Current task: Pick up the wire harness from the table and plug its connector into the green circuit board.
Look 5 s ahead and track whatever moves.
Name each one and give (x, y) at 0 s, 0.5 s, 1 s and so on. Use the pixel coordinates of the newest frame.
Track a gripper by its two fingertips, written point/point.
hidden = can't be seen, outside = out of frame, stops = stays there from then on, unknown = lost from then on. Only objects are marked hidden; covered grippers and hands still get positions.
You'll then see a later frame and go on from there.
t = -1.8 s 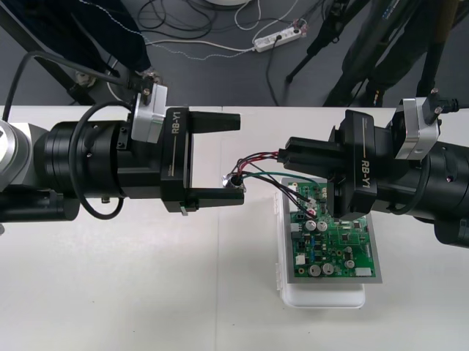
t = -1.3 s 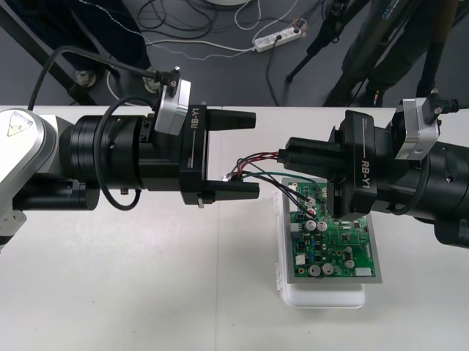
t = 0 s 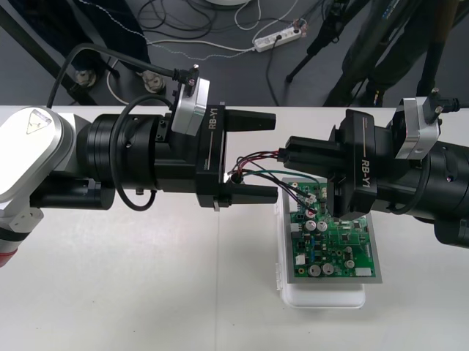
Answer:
wire harness: (265, 175) (265, 177) (266, 179) (266, 179) (267, 178) (254, 177) (239, 174) (224, 172) (213, 181) (209, 196) (210, 217)
robot's left gripper: (272, 197)/(272, 132) (273, 172)/(273, 154) (273, 163)/(273, 161) (273, 163)/(273, 160) (273, 162)/(273, 160) (273, 160)/(273, 158) (251, 149)/(251, 147) (221, 151)/(221, 149) (206, 165)/(206, 164) (204, 184)/(205, 182) (208, 205)/(208, 204)
robot's right gripper: (286, 152)/(286, 145) (286, 152)/(286, 145) (286, 151)/(286, 143) (284, 165)/(287, 130) (283, 185)/(289, 113) (283, 185)/(289, 113) (289, 195)/(292, 123) (305, 220)/(300, 151) (346, 249)/(331, 188) (378, 233)/(370, 178) (403, 235)/(398, 184)

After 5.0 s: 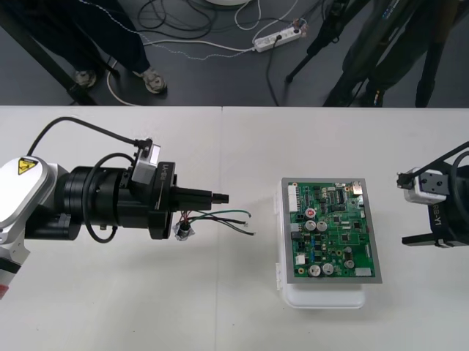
wire harness: (210, 217) (213, 226) (215, 233) (223, 237) (232, 241) (241, 240) (245, 239) (247, 237) (251, 236) (252, 237) (255, 242)
robot's left gripper: (208, 205)/(208, 204) (213, 218)/(214, 216) (214, 226)/(215, 225) (222, 231)/(222, 230) (237, 239)/(237, 237) (249, 239)/(249, 237) (248, 236)/(248, 234) (253, 233)/(253, 231) (260, 232)/(260, 231) (261, 233)/(261, 232) (267, 243)/(267, 241)
robot's right gripper: (403, 235)/(398, 184) (404, 242)/(397, 194) (407, 245)/(397, 198) (397, 242)/(392, 197) (387, 247)/(381, 201) (382, 246)/(376, 201) (379, 250)/(371, 204) (374, 250)/(367, 205) stops

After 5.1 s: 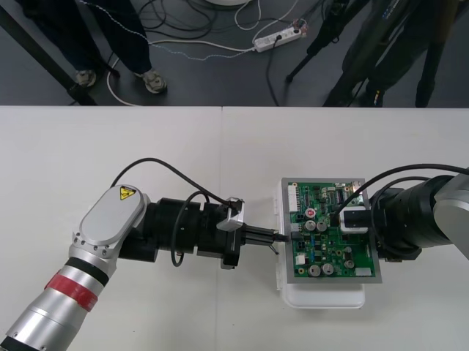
robot's left gripper: (268, 244)/(268, 242) (271, 245)/(271, 243) (271, 245)/(271, 243) (271, 243)/(271, 242) (271, 242)/(271, 241) (271, 240)/(271, 239) (271, 240)/(271, 238) (273, 241)/(273, 239) (275, 241)/(275, 240) (277, 242)/(277, 240) (279, 242)/(279, 240)

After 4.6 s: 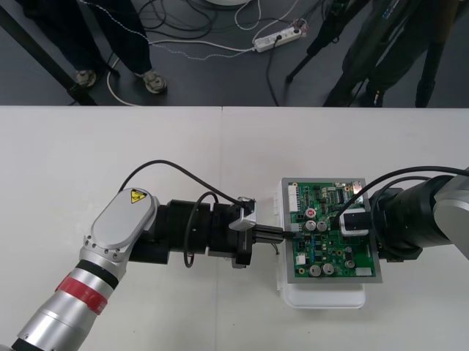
robot's left gripper: (278, 242)/(278, 240) (279, 242)/(279, 240) (279, 244)/(279, 238) (264, 257)/(263, 210) (224, 245)/(223, 201) (179, 225)/(179, 182) (143, 217)/(149, 169) (110, 210)/(121, 158) (100, 210)/(114, 156) (102, 216)/(119, 160) (106, 223)/(125, 168)
robot's right gripper: (375, 249)/(367, 204) (375, 249)/(368, 204) (376, 248)/(369, 203) (381, 244)/(373, 199) (399, 236)/(391, 190) (413, 222)/(404, 175) (398, 219)/(391, 169) (391, 219)/(379, 163) (386, 221)/(374, 162) (386, 233)/(374, 174) (380, 242)/(369, 184)

